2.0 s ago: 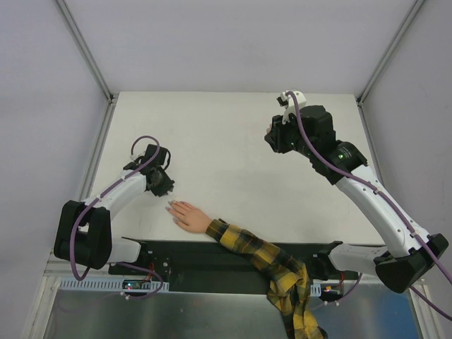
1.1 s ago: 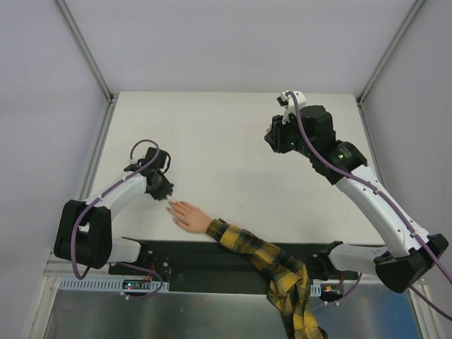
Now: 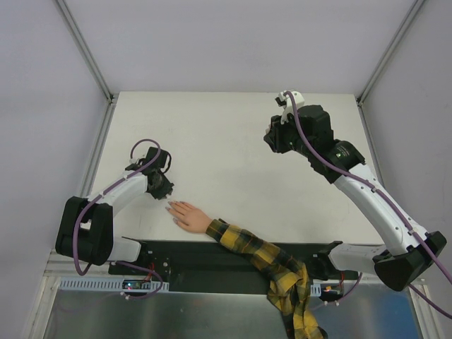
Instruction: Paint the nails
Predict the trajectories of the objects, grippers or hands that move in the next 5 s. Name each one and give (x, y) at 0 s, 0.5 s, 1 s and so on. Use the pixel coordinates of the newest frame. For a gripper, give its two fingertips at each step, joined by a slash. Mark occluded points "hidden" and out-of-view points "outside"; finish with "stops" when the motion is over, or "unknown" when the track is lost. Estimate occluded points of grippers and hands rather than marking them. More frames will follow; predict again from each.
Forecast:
beige nail polish bottle: (270, 130) (270, 130) (270, 129) (273, 133) (270, 152) (251, 178) (236, 182) (231, 184) stops
white polish cap with brush: (167, 196) (167, 195) (167, 192) (175, 184) (195, 172) (209, 177) (213, 172) (221, 169) (224, 171) stops
robot's left gripper: (167, 195)/(169, 193) (166, 194)/(167, 193) (166, 191)/(168, 190) (172, 182)/(174, 181) (199, 169)/(200, 168) (207, 171)/(208, 171) (212, 165)/(213, 166) (220, 163)/(221, 164) (223, 165)/(224, 166) stops
robot's right gripper: (267, 137)/(272, 135) (266, 137)/(271, 135) (267, 136)/(272, 134) (269, 136)/(274, 134) (269, 164)/(273, 161) (241, 186)/(243, 181) (228, 189)/(229, 183) stops

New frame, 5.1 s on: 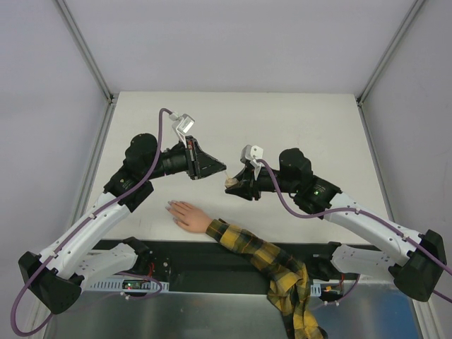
beige nail polish bottle: (231, 183) (232, 182) (232, 182) (232, 182) (232, 182) (232, 182) (233, 182) (235, 184) (240, 194) (244, 197) (246, 178)
white polish cap with brush: (225, 170) (225, 170) (225, 171) (225, 171) (226, 172) (228, 174) (231, 176) (233, 177) (236, 186) (240, 188) (242, 170)
robot's left gripper: (225, 165)/(226, 166) (225, 165)/(226, 166) (225, 166)/(226, 167) (225, 166)/(226, 167) (227, 168)/(228, 168) (228, 170)/(230, 170) (232, 175)/(233, 176) (235, 176)/(236, 178) (243, 194)/(242, 196) (246, 190)/(242, 199) (222, 170)/(226, 189)
robot's right gripper: (226, 189)/(227, 184) (226, 188)/(227, 183) (226, 188)/(227, 183) (226, 188)/(227, 183) (226, 188)/(227, 183) (226, 188)/(227, 183) (226, 188)/(228, 183) (230, 188)/(231, 184) (234, 209)/(234, 203) (237, 210)/(236, 205) (239, 185)/(240, 179)

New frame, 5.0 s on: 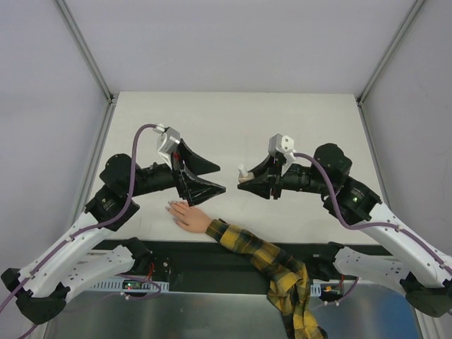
beige nail polish bottle: (246, 178) (244, 164) (242, 161) (240, 162) (239, 169) (240, 196) (240, 196) (235, 175) (233, 165) (234, 165) (238, 167)
white polish cap with brush: (242, 169) (240, 156) (238, 152) (237, 154) (236, 161) (235, 187) (235, 187) (231, 166) (230, 155) (231, 156) (234, 159)
robot's left gripper: (221, 168)/(226, 186) (219, 152)/(232, 160) (221, 150)/(236, 157) (227, 145)/(239, 151) (238, 155)/(240, 157) (241, 191)/(240, 194) (243, 185)/(237, 210) (227, 158)/(234, 173) (226, 149)/(232, 155) (235, 156)/(236, 158) (242, 193)/(241, 195)
robot's right gripper: (238, 184)/(239, 178) (238, 166)/(241, 161) (235, 165)/(239, 160) (233, 167)/(237, 163) (232, 168)/(235, 164) (233, 210)/(231, 203) (235, 210)/(233, 204) (225, 175)/(228, 170) (228, 169)/(232, 164) (229, 171)/(232, 166) (234, 215)/(232, 209)

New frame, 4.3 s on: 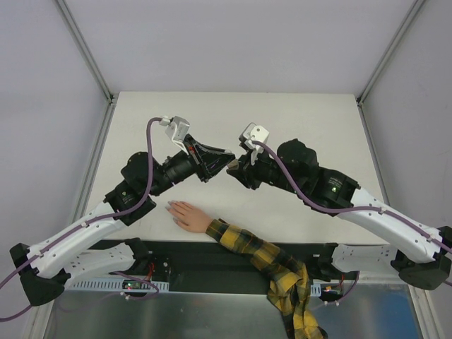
beige nail polish bottle: (233, 165) (236, 167) (240, 169) (243, 171) (240, 168) (239, 192) (238, 184) (233, 170) (231, 169) (233, 188) (233, 181)
white polish cap with brush: (230, 155) (233, 157) (236, 160) (239, 163) (237, 158) (235, 182) (234, 177) (232, 166) (231, 162) (235, 183) (232, 179)
robot's left gripper: (232, 152)/(234, 153) (238, 184)/(238, 186) (246, 175)/(244, 193) (226, 147)/(235, 157) (240, 155)/(241, 156) (241, 180)/(240, 183) (231, 163)/(232, 181) (224, 150)/(232, 158) (234, 155)/(235, 156) (238, 181)/(237, 184) (225, 157)/(233, 168)
robot's right gripper: (228, 169)/(232, 164) (230, 206)/(230, 199) (237, 205)/(236, 199) (237, 176)/(239, 171) (233, 172)/(236, 167) (233, 204)/(232, 199) (235, 192)/(235, 186) (227, 177)/(229, 172) (225, 173)/(228, 168) (228, 205)/(226, 200) (228, 188)/(229, 182)

